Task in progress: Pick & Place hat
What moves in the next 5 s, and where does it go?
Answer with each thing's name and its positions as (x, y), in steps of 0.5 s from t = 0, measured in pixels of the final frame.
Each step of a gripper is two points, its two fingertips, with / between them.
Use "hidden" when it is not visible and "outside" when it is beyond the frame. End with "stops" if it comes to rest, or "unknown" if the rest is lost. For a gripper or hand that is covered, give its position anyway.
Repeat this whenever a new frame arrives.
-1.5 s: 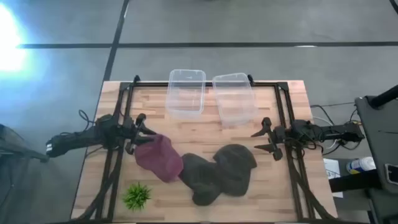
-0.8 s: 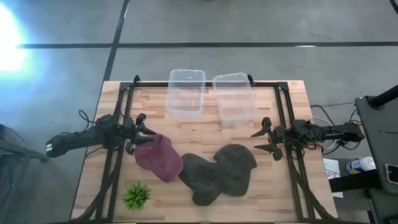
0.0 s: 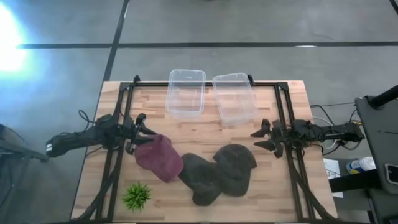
black cap: (200, 178) (200, 178) (200, 178) (200, 178) (200, 178) (200, 178) (202, 177) (202, 177) (202, 177) (201, 177) (200, 167)
black cap: (234, 169) (234, 169) (234, 169) (234, 169) (234, 169) (234, 169) (234, 165) (234, 164) stops
robot's left gripper: (155, 135)/(153, 139) (155, 135)/(153, 139) (155, 135)/(153, 139) (155, 135)/(153, 139) (155, 135)/(153, 139) (155, 135)/(153, 139) (155, 135)/(153, 139) (155, 135)/(153, 139) (155, 134)/(153, 139) (154, 134)/(151, 134) (153, 151)/(153, 151)
robot's right gripper: (254, 143)/(251, 137) (253, 139)/(250, 137) (250, 160)/(250, 157) (246, 189)/(248, 180) (234, 196)/(236, 187) (228, 201)/(230, 192) (227, 194)/(231, 186) (216, 217)/(220, 207) (195, 181)/(200, 178) (175, 181)/(180, 181) (169, 174)/(176, 175)

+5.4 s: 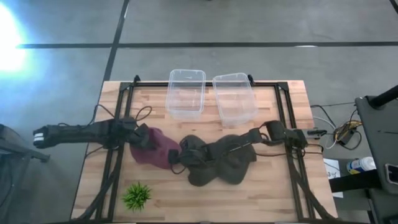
maroon cap: (154, 149) (162, 145) (182, 132) (193, 82) (188, 96) stops
black cap: (198, 160) (197, 156) (197, 155) (197, 155) (197, 155) (197, 155) (194, 158) (191, 162) (190, 161) (190, 158) (190, 154)
black cap: (234, 159) (233, 158) (233, 157) (233, 157) (233, 157) (233, 157) (230, 157) (226, 154) (223, 151) stops
robot's left gripper: (156, 150)/(157, 150) (163, 149)/(163, 149) (165, 134)/(164, 135) (155, 120)/(153, 121) (166, 138)/(166, 139) (174, 150)/(174, 151) (175, 141)/(176, 142) (175, 141)/(176, 142) (173, 148)/(175, 149) (180, 152)/(182, 153) (182, 147)/(182, 147)
robot's right gripper: (168, 157)/(174, 158) (169, 152)/(169, 152) (189, 138)/(189, 138) (198, 92)/(198, 92) (190, 97)/(195, 96) (219, 148)/(227, 144) (198, 161)/(206, 159) (198, 171)/(204, 165) (198, 168)/(203, 163) (196, 166)/(201, 160) (205, 168)/(210, 161)

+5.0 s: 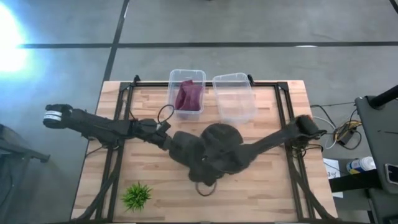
black cap: (190, 154) (207, 124) (220, 100) (225, 102) (229, 103) stops
robot's left gripper: (182, 147)/(182, 147) (186, 122)/(186, 122) (215, 92)/(215, 92) (227, 94)/(227, 94) (222, 94)/(226, 97) (209, 110)/(212, 116) (194, 122)/(197, 128) (191, 123)/(194, 128) (200, 137)/(202, 143) (210, 138)/(213, 145) (213, 152)/(216, 158)
robot's right gripper: (205, 168)/(210, 161) (231, 166)/(238, 161) (242, 167)/(250, 164) (245, 165)/(253, 161) (245, 179)/(252, 176) (238, 183)/(245, 182) (233, 167)/(240, 167) (227, 163)/(233, 163) (231, 175)/(238, 175) (228, 165)/(235, 165) (227, 159)/(233, 159)

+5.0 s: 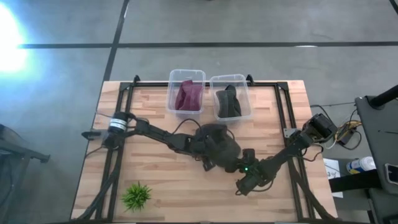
black cap: (228, 103) (228, 103) (228, 103) (228, 103) (228, 103) (234, 102) (238, 110) stops
black cap: (218, 144) (222, 143) (226, 141) (236, 100) (234, 83) (233, 89) (236, 98) (237, 103) stops
clear plastic bin: (231, 99) (231, 99) (231, 99) (231, 99) (231, 99) (237, 98) (241, 104) stops
robot's left gripper: (213, 152)/(216, 158) (222, 161)/(224, 167) (221, 153)/(223, 160) (194, 119)/(199, 126) (185, 123)/(190, 128) (186, 125)/(191, 130) (185, 124)/(191, 129) (185, 126)/(191, 132) (186, 126)/(191, 132) (203, 155)/(201, 162) (187, 154)/(184, 160)
robot's right gripper: (227, 159)/(233, 159) (225, 161)/(230, 161) (230, 165)/(230, 165) (240, 110)/(240, 110) (240, 97)/(240, 97) (245, 95)/(245, 94) (239, 112)/(240, 111) (242, 109)/(244, 105) (249, 110)/(254, 104) (248, 131)/(249, 124) (239, 144)/(239, 136)

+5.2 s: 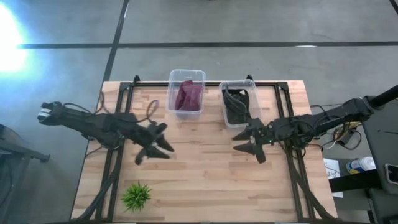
robot's left gripper: (174, 151)/(170, 157) (153, 148)/(148, 153) (152, 141)/(148, 147) (153, 143)/(149, 148) (155, 136)/(153, 143) stops
robot's right gripper: (234, 148)/(233, 140) (240, 140)/(238, 132) (242, 143)/(242, 137) (246, 149)/(246, 143) (246, 149)/(247, 143) (246, 149)/(247, 143) (246, 149)/(247, 143) (246, 146)/(246, 139) (255, 145)/(253, 136) stops

